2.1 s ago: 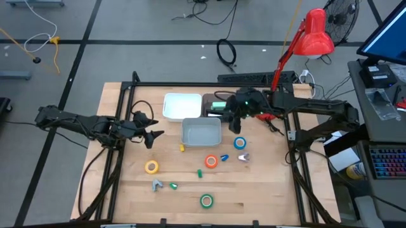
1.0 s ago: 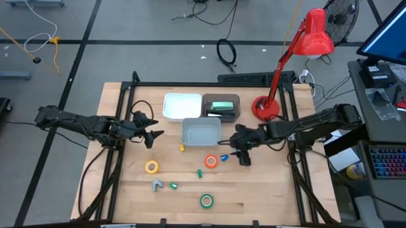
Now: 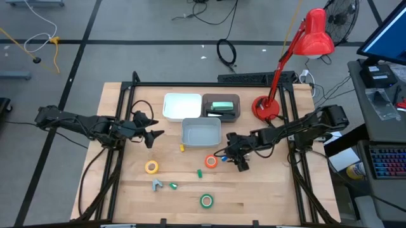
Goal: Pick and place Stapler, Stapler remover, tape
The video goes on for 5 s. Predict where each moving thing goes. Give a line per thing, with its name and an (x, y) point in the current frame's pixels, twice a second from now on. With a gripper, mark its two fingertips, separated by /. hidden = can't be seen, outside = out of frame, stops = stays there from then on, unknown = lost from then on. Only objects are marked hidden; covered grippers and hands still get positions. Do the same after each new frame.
small blue stapler: (225, 158) (225, 158) (225, 158) (225, 158) (232, 153) (226, 106) (220, 106) (215, 106) (209, 106) stops
robot's right gripper: (227, 162)/(224, 154) (227, 163)/(224, 156) (225, 164)/(222, 157) (225, 161)/(224, 159) (229, 155)/(228, 152) (223, 107)/(223, 104) (216, 105)/(217, 103) (208, 105)/(208, 103) (207, 107)/(208, 105) stops

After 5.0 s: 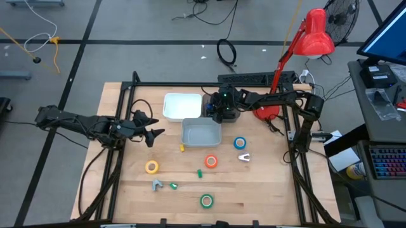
robot's left gripper: (160, 121)/(165, 130) (160, 120)/(165, 130) (162, 122)/(167, 131) (171, 133)/(174, 143) (178, 142)/(184, 148) (176, 148)/(184, 152) (173, 153)/(184, 157) (174, 152)/(185, 153) stops
robot's right gripper: (208, 109)/(208, 106) (207, 109)/(208, 104) (216, 113)/(217, 109) (242, 128)/(242, 125) (249, 127)/(248, 125) stops

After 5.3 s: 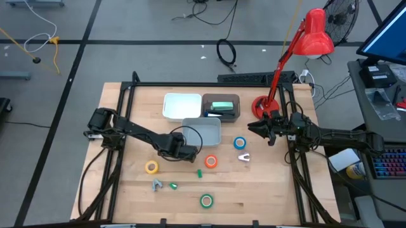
small yellow stapler: hidden hidden hidden hidden hidden hidden hidden hidden hidden (199, 94) (209, 95)
robot's left gripper: (175, 151)/(187, 152) (173, 150)/(185, 151) (173, 150)/(185, 150) (172, 151)/(184, 150) (171, 150)/(183, 150) (172, 150)/(182, 150) (176, 150)/(179, 150) (174, 148)/(178, 148) (186, 128)/(188, 128) (200, 98)/(202, 98) (209, 97)/(211, 97)

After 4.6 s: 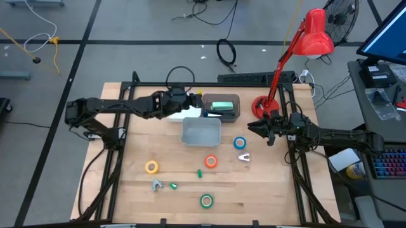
small yellow stapler: (199, 94) (211, 96) (229, 99) (235, 103) (235, 105) (237, 102) (236, 101) (236, 101) (236, 99) (235, 99) (223, 98)
robot's left gripper: (199, 95)/(201, 95) (212, 97)/(214, 97) (231, 101)/(233, 102) (235, 104)/(236, 106) (236, 107)/(237, 109) (236, 105)/(237, 106) (236, 104)/(237, 106) (236, 104)/(237, 106) (233, 106)/(236, 111) (212, 114)/(216, 119) (194, 95)/(199, 101)
robot's right gripper: (248, 127)/(248, 124) (251, 118)/(250, 115) (245, 109)/(246, 104) (241, 101)/(243, 94) (237, 102)/(238, 94) (237, 102)/(237, 97) (237, 100)/(237, 98) (237, 100)/(237, 98) (238, 98)/(238, 96) (237, 98)/(237, 96) (224, 96)/(225, 95)

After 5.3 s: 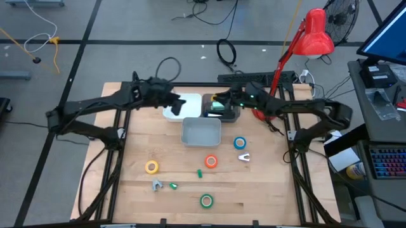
small yellow stapler: (214, 98) (208, 103) stops
robot's left gripper: (181, 96)/(186, 101) (169, 97)/(174, 100) (170, 97)/(175, 101) (170, 98)/(175, 102) (169, 102)/(173, 106) (168, 102)/(172, 106) (169, 103)/(173, 107) (169, 104)/(173, 108) (174, 120)/(176, 126) (173, 151)/(176, 159) (166, 174)/(168, 182)
robot's right gripper: (214, 97)/(214, 95) (207, 101)/(208, 100) (210, 104)/(211, 102) (209, 103)/(210, 101) (208, 103)/(209, 102) (208, 105)/(210, 102) (205, 100)/(207, 97) (219, 113)/(219, 110) (229, 135)/(228, 132) (238, 137)/(238, 134) (242, 137)/(242, 134)

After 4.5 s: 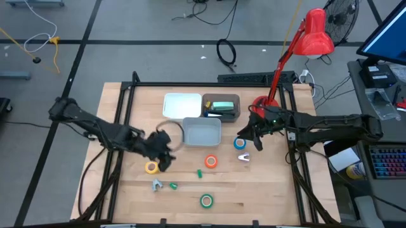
robot's left gripper: (173, 151)/(176, 159) (166, 174)/(168, 182) (170, 168)/(172, 177) (176, 168)/(175, 178) (178, 182)/(174, 192) (178, 182)/(174, 192) (178, 184)/(174, 194) (176, 184)/(173, 194) (175, 183)/(172, 192) (177, 182)/(175, 189) (181, 183)/(181, 186)
robot's right gripper: (238, 137)/(238, 134) (242, 137)/(242, 134) (251, 136)/(251, 133) stops

